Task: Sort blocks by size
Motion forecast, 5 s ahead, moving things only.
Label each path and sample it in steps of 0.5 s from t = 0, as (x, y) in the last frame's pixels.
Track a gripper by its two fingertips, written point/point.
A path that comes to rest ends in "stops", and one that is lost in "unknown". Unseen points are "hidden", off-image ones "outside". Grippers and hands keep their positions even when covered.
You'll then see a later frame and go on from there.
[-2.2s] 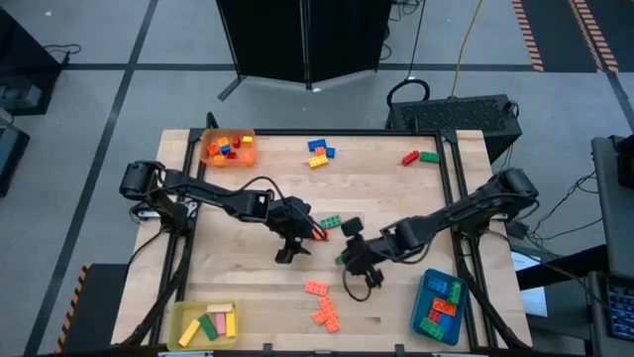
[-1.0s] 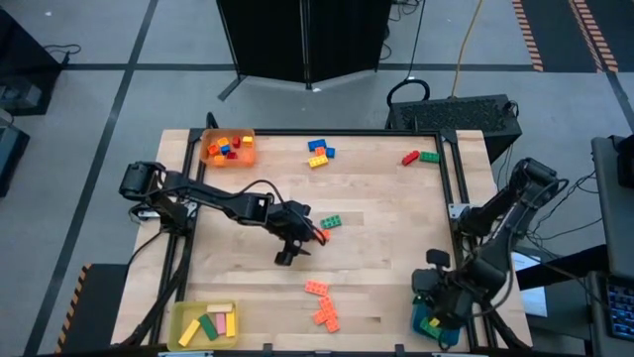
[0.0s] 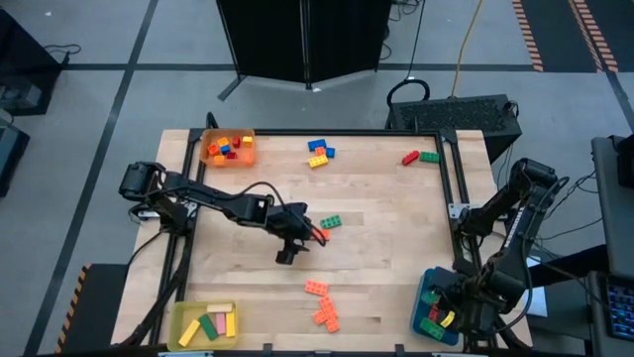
orange brick: (319, 234) (319, 234) (319, 234) (321, 235) (326, 234) (330, 235) (332, 238) (334, 241) (334, 240) (349, 231) (387, 204)
robot's left gripper: (313, 235)/(309, 250) (313, 226)/(310, 240) (316, 224)/(314, 238) (317, 229)/(315, 240) (322, 223)/(322, 232) (328, 232)/(328, 240) (330, 232)/(329, 241) (332, 235)/(332, 243) (332, 234)/(331, 244) (330, 232)/(329, 248) (328, 230)/(327, 246)
robot's right gripper: (437, 305)/(441, 293) (435, 290)/(442, 275) (429, 283)/(436, 268) (423, 279)/(430, 264) (397, 254)/(407, 242) (365, 245)/(374, 236) (347, 242)/(355, 233) (336, 246)/(343, 236) (337, 244)/(338, 242) (348, 245)/(350, 242) (383, 255)/(384, 253)

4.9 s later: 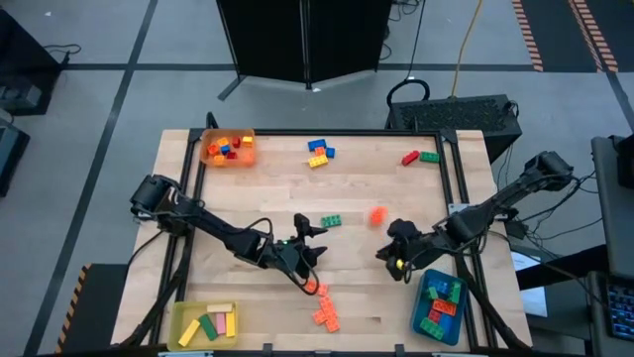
orange brick: (377, 216) (413, 170) stops
robot's left gripper: (328, 230)/(328, 247) (328, 232)/(328, 249) (327, 236)/(325, 254) (324, 224)/(324, 241) (321, 221)/(321, 239) (318, 218)/(319, 236) (317, 216)/(318, 233) (318, 217)/(318, 234) (328, 221)/(326, 238) (333, 217)/(331, 234) (335, 223)/(332, 240)
robot's right gripper: (376, 255)/(377, 253) (384, 251)/(385, 249) (367, 249)/(368, 247) (347, 231)/(349, 219) (332, 228)/(330, 214) (333, 226)/(332, 214) (339, 224)/(338, 216) (380, 238)/(381, 229) (410, 267)/(414, 259) (427, 309)/(432, 302) (432, 320)/(438, 312)

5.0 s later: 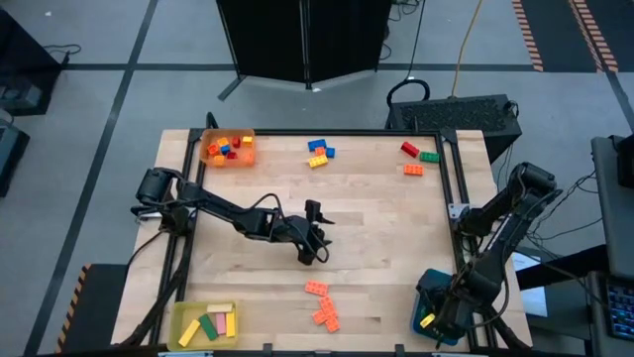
robot's left gripper: (335, 223)/(332, 240) (333, 217)/(331, 234) (331, 211)/(330, 229) (333, 210)/(330, 227) (328, 203)/(326, 220) (326, 192)/(324, 209) (323, 183)/(322, 199) (322, 189)/(321, 205) stops
robot's right gripper: (432, 320)/(438, 312) (435, 320)/(446, 308) (435, 311)/(443, 300) (423, 247)/(433, 238) (416, 201)/(427, 192) (404, 170)/(414, 162) (406, 158)/(415, 150) (412, 151)/(420, 143) (408, 156)/(415, 148) (411, 150)/(412, 148) (409, 148)/(411, 146)

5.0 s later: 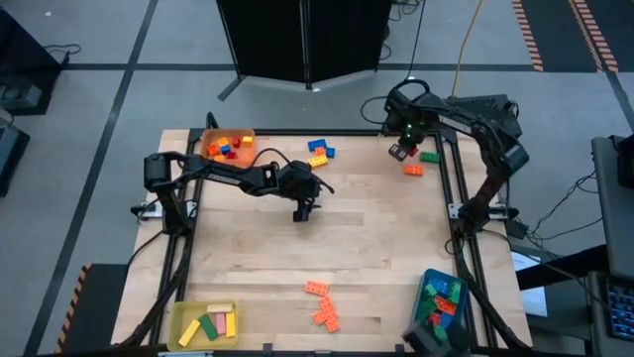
red brick: (409, 149) hidden hidden hidden hidden hidden (414, 291) hidden hidden hidden hidden
robot's left gripper: (321, 190)/(320, 206) (323, 183)/(323, 200) (326, 180)/(327, 197) (327, 180)/(328, 196) (329, 185)/(329, 201) (331, 187)/(331, 204) (334, 195)/(333, 212) stops
robot's right gripper: (409, 148)/(411, 146) (414, 160)/(416, 158) (420, 188)/(423, 186) (418, 211)/(420, 209) (420, 233)/(422, 230) (415, 278)/(417, 274) (426, 299)/(428, 296) (434, 313)/(436, 311) (431, 312)/(434, 307) (433, 315)/(438, 308) (441, 301)/(449, 291)

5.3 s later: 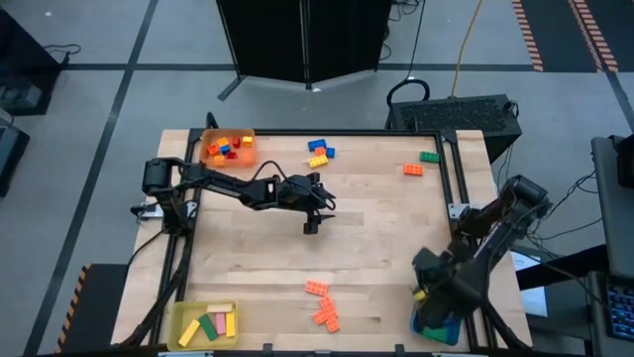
green brick: (429, 157) hidden hidden hidden hidden (429, 157) (429, 157) (429, 157) (427, 159) (421, 160) (416, 159)
robot's right gripper: (433, 269)/(440, 261) (415, 221)/(423, 214) (413, 195)/(418, 186) (411, 171)/(415, 162) (417, 166)/(418, 157) (426, 163)/(427, 155) (425, 160)/(428, 152) (426, 162)/(429, 154) (425, 162)/(428, 156) (409, 160)/(410, 154) (403, 159)/(407, 155)

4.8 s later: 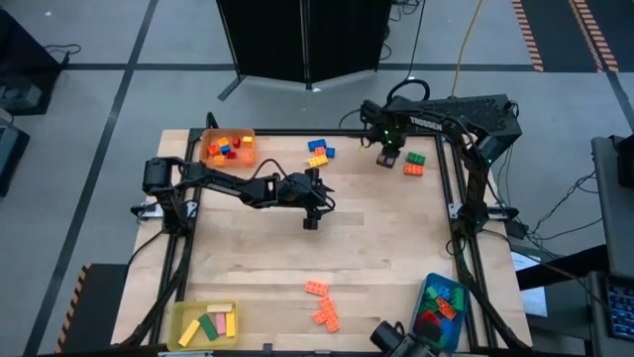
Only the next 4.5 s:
orange brick: (413, 170) (413, 170) (413, 170) (414, 171) (394, 176) (383, 179) (383, 179) (385, 179) hidden hidden
robot's left gripper: (334, 191)/(334, 208) (333, 192)/(332, 210) (332, 193)/(331, 210) (332, 193)/(331, 210) (332, 193)/(331, 210) (327, 191)/(327, 208) (329, 192)/(328, 209) (324, 185)/(324, 201) stops
robot's right gripper: (396, 155)/(398, 150) (411, 164)/(412, 163) (410, 168)/(411, 168) (411, 171)/(411, 171) (384, 177)/(384, 177) (380, 183)/(383, 177) (379, 185)/(384, 170) (385, 184)/(387, 178) (387, 181)/(391, 175) (404, 215)/(409, 209)

